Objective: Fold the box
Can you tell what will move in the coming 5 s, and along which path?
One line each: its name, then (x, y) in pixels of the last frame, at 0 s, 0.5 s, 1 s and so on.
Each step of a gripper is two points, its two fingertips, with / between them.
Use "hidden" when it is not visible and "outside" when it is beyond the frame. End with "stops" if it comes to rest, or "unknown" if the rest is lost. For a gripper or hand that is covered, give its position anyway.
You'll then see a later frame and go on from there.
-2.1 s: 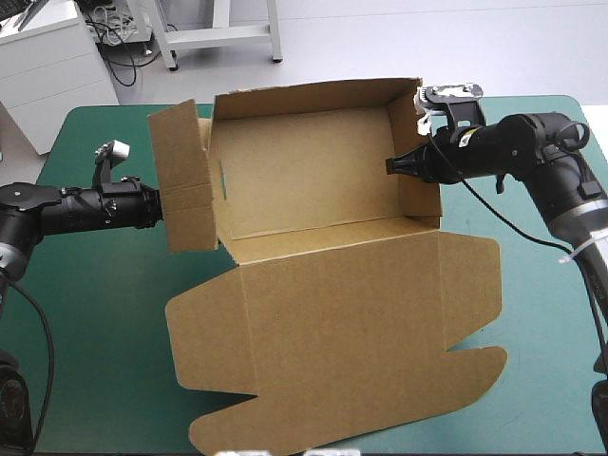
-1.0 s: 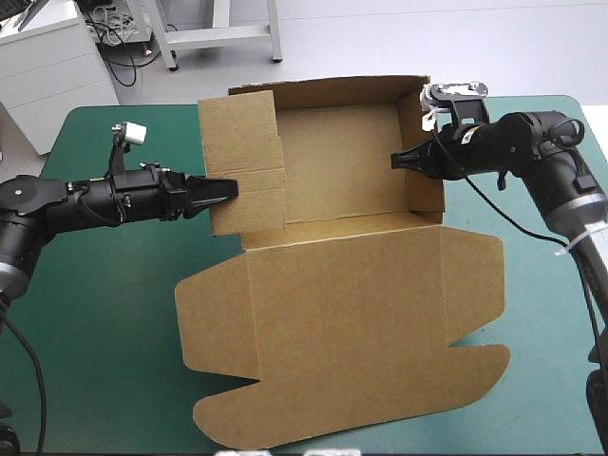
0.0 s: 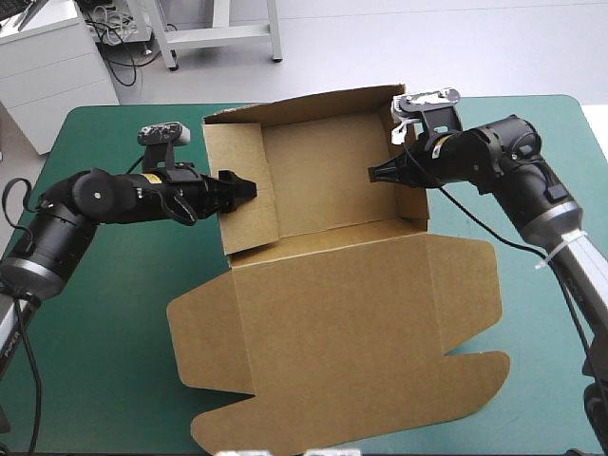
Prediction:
brown cardboard box: (333, 272) (337, 275) (339, 279) (338, 282) (340, 284) (345, 275) (324, 257) (324, 262) (326, 271) (328, 279) (333, 290)
left gripper: (256, 186)/(256, 194) (248, 193)/(246, 199) (246, 194)/(239, 200) (252, 189)/(235, 197) (254, 181)/(232, 189) (247, 173)/(230, 171) (249, 178)/(228, 180) (258, 174)/(222, 182) (254, 176)/(226, 182) (249, 179)/(231, 182) (250, 186)/(239, 186)
right gripper: (397, 176)/(410, 174) (399, 178)/(413, 176) (401, 181)/(415, 179) (402, 186)/(417, 184) (403, 188)/(418, 186) (401, 181)/(415, 181) (395, 168)/(410, 168) (396, 171)/(411, 171) (400, 179)/(414, 179) (403, 186)/(417, 186) (408, 197)/(420, 196)

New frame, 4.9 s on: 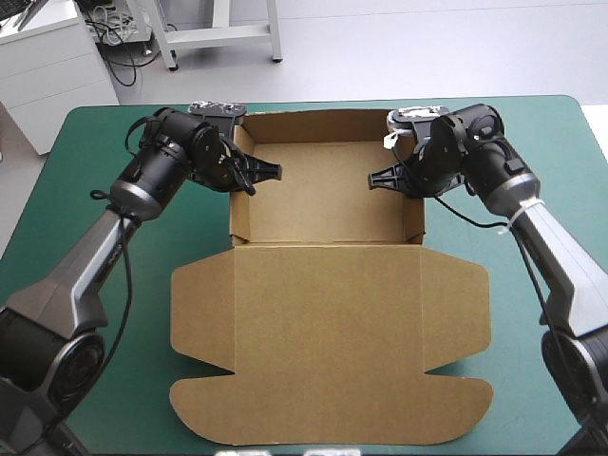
brown cardboard box: (330, 285) (340, 301) (341, 310) (344, 304) (344, 304) (344, 304) (344, 304) (343, 305) (360, 275) (481, 251) (547, 260)
left gripper: (246, 180)/(234, 181) (260, 198)/(250, 198) (267, 210)/(258, 210) (274, 208)/(242, 207) (244, 119)/(202, 123) (162, 202)/(124, 190) (133, 310)/(100, 307) (135, 331)/(103, 329) stops
right gripper: (406, 192)/(419, 192) (412, 209)/(424, 207) (409, 221)/(421, 218) (390, 208)/(434, 209) (405, 155)/(454, 159) (409, 196)/(456, 197) (398, 208)/(442, 209) (400, 217)/(425, 215) (421, 185)/(435, 182) (559, 168)/(563, 169) outside

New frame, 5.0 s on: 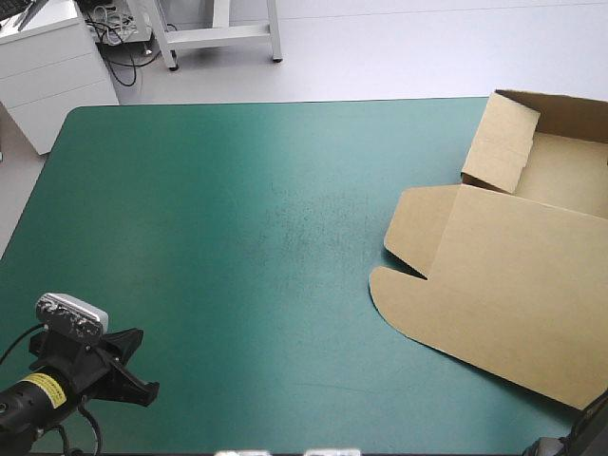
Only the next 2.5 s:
brown cardboard box: (548, 260) (534, 261) stops
left gripper: (139, 333)/(106, 333) (139, 328)/(106, 328) (139, 329)/(106, 329) (139, 330)/(107, 330) (146, 327)/(114, 328) (152, 324)/(121, 325)
right gripper: outside (606, 187)/(606, 199) (597, 169)/(606, 180) (568, 174)/(595, 176) (518, 236)/(557, 228) (494, 283)/(532, 280)

